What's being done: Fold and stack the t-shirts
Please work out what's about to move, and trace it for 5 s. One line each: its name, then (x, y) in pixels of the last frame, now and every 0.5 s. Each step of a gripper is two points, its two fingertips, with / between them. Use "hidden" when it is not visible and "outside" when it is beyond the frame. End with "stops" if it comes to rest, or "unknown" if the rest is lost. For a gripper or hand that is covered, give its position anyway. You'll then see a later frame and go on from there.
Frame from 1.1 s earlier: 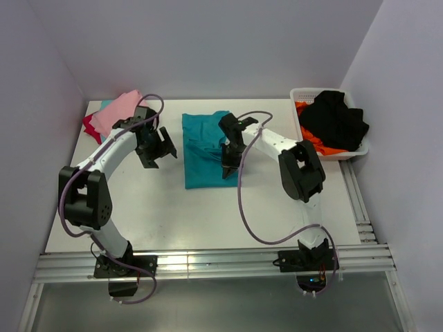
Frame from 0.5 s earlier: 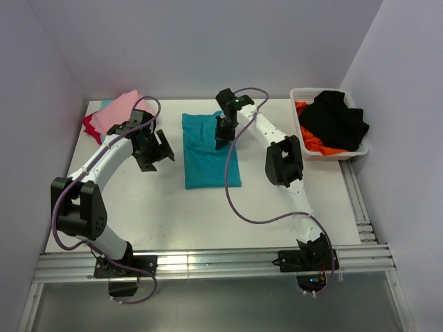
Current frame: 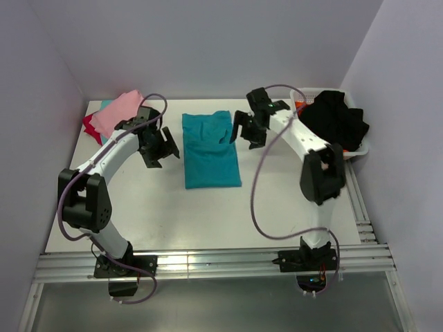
teal t-shirt: (210, 151) (210, 151) (210, 151) (210, 151) (211, 150) (214, 155) (212, 170) (211, 167) (208, 159) stops
robot's left gripper: (162, 166)/(179, 157) (174, 182)/(190, 174) (175, 193)/(190, 185) (178, 194)/(192, 187) (184, 186)/(190, 182) (186, 185)/(186, 185) (179, 193)/(179, 193) (181, 171)/(181, 171) (170, 137)/(188, 127) (155, 160)/(174, 149) (169, 168)/(185, 157)
robot's right gripper: (231, 143)/(249, 148) (238, 182)/(255, 189) (234, 180)/(245, 184) (237, 183)/(238, 184) (238, 184)/(238, 184) (242, 191)/(242, 191) (250, 200)/(250, 200) (248, 174)/(248, 174) (223, 126)/(241, 130) (244, 161)/(264, 167) (248, 176)/(267, 182)

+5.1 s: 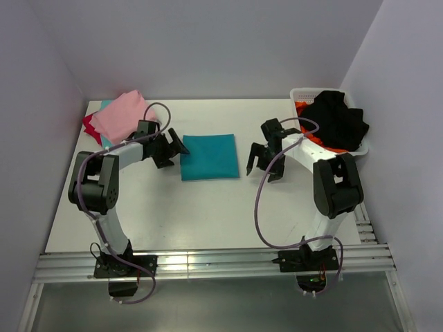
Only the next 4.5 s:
teal t-shirt: (209, 158) (210, 158) (185, 127) (143, 108) (124, 112) (123, 116) stops
robot's left gripper: (173, 163)/(188, 153) (191, 157)/(191, 157) (183, 118)/(183, 118) (134, 98)/(134, 98) (91, 118)/(97, 109) (95, 142)/(103, 129) (122, 134)/(135, 124) (117, 149)/(132, 141) (118, 147)/(133, 139) (101, 146)/(119, 137)
robot's right gripper: (248, 174)/(268, 180) (252, 173)/(272, 179) (254, 176)/(274, 181) (258, 181)/(278, 186) (258, 183)/(278, 188) (258, 178)/(278, 183) (262, 129)/(283, 135) (271, 132)/(291, 136) (288, 145)/(311, 147) (286, 148)/(309, 150)

